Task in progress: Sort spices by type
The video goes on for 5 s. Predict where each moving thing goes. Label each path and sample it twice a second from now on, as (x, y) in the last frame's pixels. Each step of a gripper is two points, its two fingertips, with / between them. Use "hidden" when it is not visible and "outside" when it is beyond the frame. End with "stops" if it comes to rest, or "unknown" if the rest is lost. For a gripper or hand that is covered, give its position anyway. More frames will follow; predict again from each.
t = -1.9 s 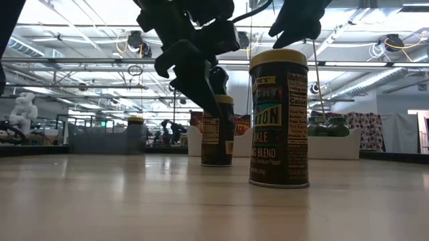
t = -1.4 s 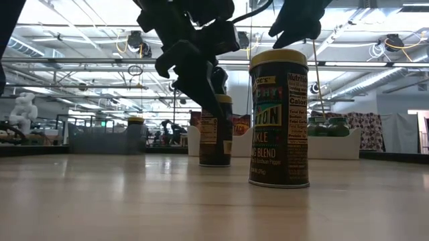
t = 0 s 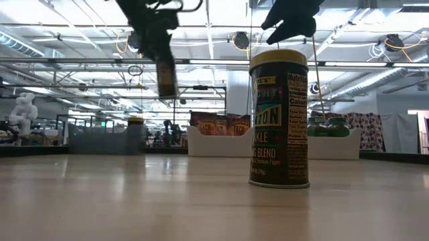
dark spice can with yellow lid: (166, 76) (137, 87) (119, 95) (111, 109) (112, 118) (114, 127) (115, 134) stops
robot's left gripper: (170, 70)/(175, 68) (138, 79)/(146, 79) (118, 90)/(128, 90) (110, 103)/(121, 104) (113, 117)/(125, 118) (113, 125)/(124, 127) (111, 126)/(125, 128) (114, 107)/(128, 108) (119, 80)/(129, 72) (150, 37)/(147, 12) outside
robot's right gripper: (261, 29)/(267, 42) (260, 27)/(267, 42) (258, 31)/(266, 44) (256, 31)/(265, 44) (256, 32)/(264, 45) (256, 32)/(264, 45) (256, 32)/(264, 45) (256, 32)/(264, 45) (256, 32)/(264, 44) (258, 21)/(262, 39) (285, 3)/(280, 29)

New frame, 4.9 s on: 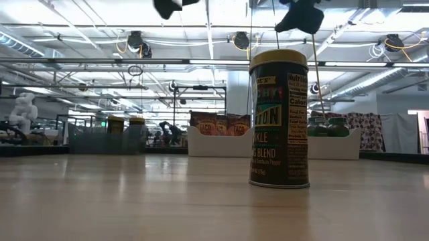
dark spice can with yellow lid: (279, 119) (279, 119) (279, 119) (279, 119) (279, 119) (279, 119) (279, 119) (279, 118) (267, 93) (208, 54) (153, 63)
robot's left gripper: (198, 2)/outside outside (266, 40)/(249, 8) (282, 48)/(276, 21) (296, 52)/(294, 25) (296, 86)/(294, 69) (297, 88)/(296, 72) (295, 89)/(295, 78) (282, 71)/(282, 61) (222, 43)/(221, 35) (158, 46)/(163, 41)
robot's right gripper: (278, 3)/(275, 29) outside/(288, 25) (288, 4)/(288, 29) (289, 6)/(290, 31) (291, 8)/(291, 32) (291, 8)/(291, 32) (291, 8)/(291, 32) (291, 8)/(291, 32) (290, 9)/(290, 32) (278, 29)/(279, 42) (257, 21)/(257, 33)

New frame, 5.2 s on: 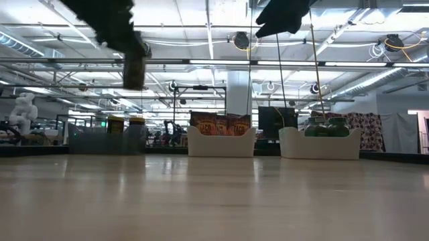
dark spice can with yellow lid: (135, 66) (122, 98) (123, 115) (125, 131) stops
robot's left gripper: (141, 57)/(148, 55) (126, 87)/(134, 88) (126, 103)/(135, 104) (132, 118)/(141, 120) (132, 124)/(143, 126) (132, 110)/(144, 112) (140, 83)/(145, 74) (134, 34)/(113, 6) (33, 9)/outside outside outside
robot's right gripper: (255, 23)/(256, 35) (235, 17)/(242, 32) (218, 34)/(227, 49) (215, 30)/(224, 45) (215, 31)/(225, 46) (216, 30)/(224, 46) (216, 31)/(224, 46) (215, 28)/(223, 44) (214, 22)/(221, 39) stops

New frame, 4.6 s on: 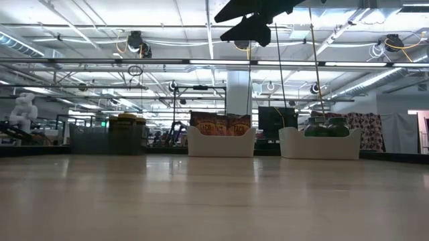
dark spice can with yellow lid: hidden hidden hidden hidden hidden hidden (55, 55) (64, 67) (80, 87) (96, 108) (106, 123)
robot's left gripper: outside outside outside outside outside outside outside (104, 53)/(101, 44) (103, 78)/(113, 77) (102, 93)/(113, 95) (108, 110)/(118, 113)
robot's right gripper: (214, 21)/(221, 38) (214, 21)/(220, 38) (214, 21)/(221, 38) (214, 21)/(221, 38) (215, 22)/(221, 38) (215, 23)/(221, 39) (215, 23)/(221, 39) (215, 23)/(221, 39) (216, 29)/(223, 43) (216, 29)/(223, 44) (218, 33)/(225, 47)

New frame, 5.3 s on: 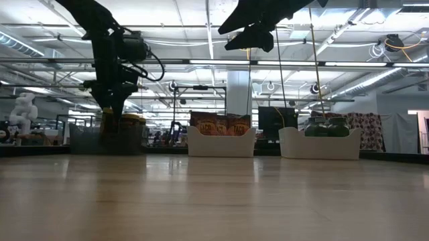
robot's left gripper: (108, 115)/(118, 118) (104, 115)/(117, 119) (109, 97)/(124, 98) (168, 58)/(179, 42) (189, 17)/outside (164, 28)/(164, 17) (138, 29)/(138, 28) (124, 37)/(124, 36) (116, 41)/(116, 40) stops
robot's right gripper: (218, 33)/(225, 47) (218, 33)/(225, 47) (218, 34)/(225, 48) (232, 21)/(238, 35) (256, 8)/(258, 22) (280, 25)/(280, 25) (291, 30)/(291, 30) (303, 48)/(303, 48) (310, 62)/(310, 62) (310, 58)/(310, 58) (311, 71)/(311, 71)

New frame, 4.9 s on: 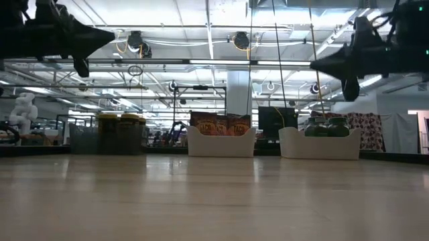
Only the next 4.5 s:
robot's left gripper: (116, 37)/(115, 36) (116, 43)/(115, 42) (117, 52)/(117, 51) (118, 67)/(118, 67) (119, 71)/(119, 71) stops
robot's right gripper: (310, 63)/(310, 63) (315, 77)/(315, 77) (322, 92)/(322, 92) (323, 96)/(323, 96) stops

